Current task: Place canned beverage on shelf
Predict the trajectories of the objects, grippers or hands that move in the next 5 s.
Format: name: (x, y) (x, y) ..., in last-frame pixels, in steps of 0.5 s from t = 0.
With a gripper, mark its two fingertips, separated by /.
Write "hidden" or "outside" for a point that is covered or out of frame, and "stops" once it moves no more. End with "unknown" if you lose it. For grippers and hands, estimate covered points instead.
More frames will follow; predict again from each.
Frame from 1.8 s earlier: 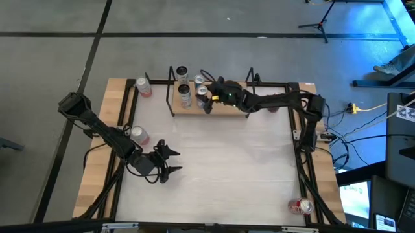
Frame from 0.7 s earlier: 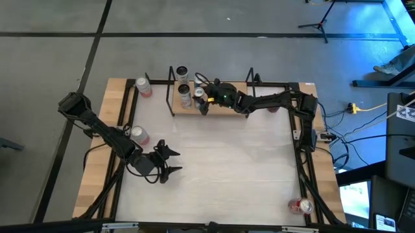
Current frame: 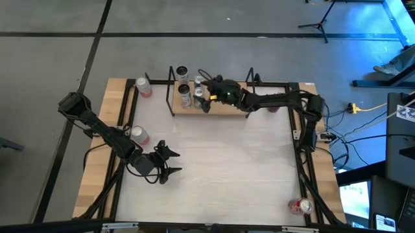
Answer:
red soda can: (276, 102) (276, 102) (276, 102) (276, 102) (276, 102) (276, 102) (275, 102) (275, 103) (274, 104) (271, 108) (263, 120)
robot's right gripper: (194, 95)/(201, 83) (219, 81)/(228, 68) (256, 77)/(270, 66) (265, 80)/(279, 71) (272, 88)/(285, 80) (273, 96)/(286, 89) (272, 101)/(285, 95) (270, 107)/(283, 101) (271, 107)/(281, 101) (272, 109)/(281, 103) (267, 124)/(275, 116)

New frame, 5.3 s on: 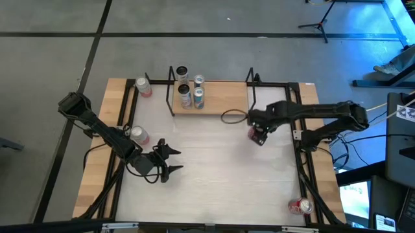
red soda can: (256, 131) (237, 141) (235, 147) (236, 153) (232, 155) (220, 154) (209, 154) (204, 156) (201, 156) stops
robot's left gripper: (182, 153)/(184, 166) (182, 153)/(184, 165) (184, 149)/(187, 161) (187, 154)/(189, 166) (187, 154)/(189, 166) (187, 152)/(190, 164) (190, 150)/(193, 161) (193, 150)/(196, 163) stops
robot's right gripper: (258, 134)/(265, 125) (235, 147)/(239, 138) (228, 148)/(231, 139) (239, 160)/(242, 147) (235, 163)/(238, 150) (228, 162)/(230, 151) (211, 158)/(212, 146) (205, 163)/(206, 151) (202, 164)/(202, 152) stops

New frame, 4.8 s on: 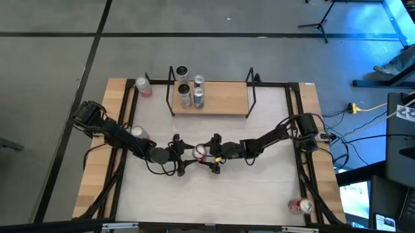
robot's left gripper: (196, 149)/(198, 160) (195, 151)/(196, 163) (194, 151)/(196, 164) (189, 153)/(190, 166) (191, 172)/(189, 185) (194, 165)/(194, 178) (191, 160)/(193, 172) (190, 160)/(191, 172) (184, 161)/(185, 174) stops
robot's right gripper: (199, 162)/(201, 146) (206, 164)/(205, 148) (206, 163)/(206, 147) (206, 156)/(207, 140) (201, 149)/(206, 133) (201, 151)/(204, 135) (202, 161)/(204, 144) (206, 158)/(208, 142) (207, 166)/(206, 149) (202, 164)/(201, 146) (199, 160)/(199, 142)

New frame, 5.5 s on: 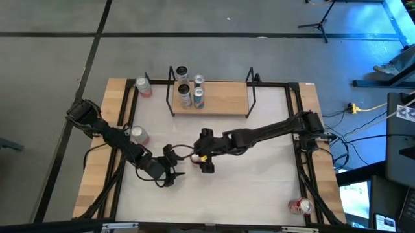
red soda can: (197, 158) (198, 158) (199, 157) (204, 135) (211, 108) (217, 85) (215, 89) stops
robot's right gripper: (194, 162)/(195, 145) (195, 166)/(195, 149) (195, 164)/(195, 151) (204, 144)/(206, 131) (215, 101)/(221, 90) (214, 84)/(221, 76) (211, 87)/(217, 79) (209, 90)/(217, 80) (214, 85)/(220, 75) (235, 112)/(239, 101) (249, 152)/(252, 138)

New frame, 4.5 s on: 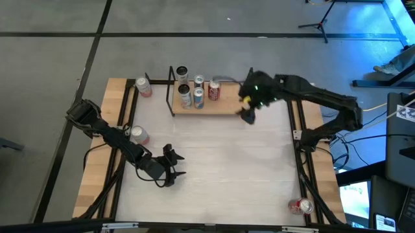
red soda can: (300, 206) (300, 206) (300, 206) (300, 206) (300, 206) (300, 206) (300, 206) (298, 206) (287, 198) (275, 191) (268, 186)
robot's right gripper: (235, 112)/(239, 101) (249, 152)/(252, 138) (271, 185)/(276, 171) (293, 206)/(302, 195) (300, 209)/(310, 197) (300, 210)/(309, 198) (300, 212)/(309, 201) (295, 211)/(302, 201) (270, 193)/(276, 183) (264, 186)/(269, 176) (264, 187)/(273, 172)

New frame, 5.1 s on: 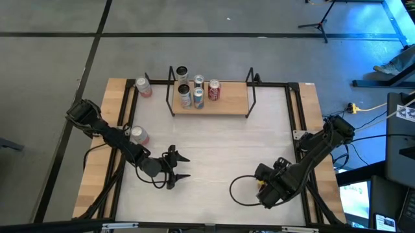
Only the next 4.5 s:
red soda can: (268, 186) (269, 186) (268, 186) (252, 160) (236, 134) (223, 113) (216, 105) (214, 103) stops
robot's right gripper: (264, 188)/(274, 172) (267, 192)/(274, 176) (267, 191)/(271, 179) (253, 177)/(256, 164) (236, 142)/(240, 129) (228, 117)/(233, 104) (222, 110)/(226, 98) (219, 108)/(222, 97) (219, 108)/(222, 97) (216, 109)/(220, 94)

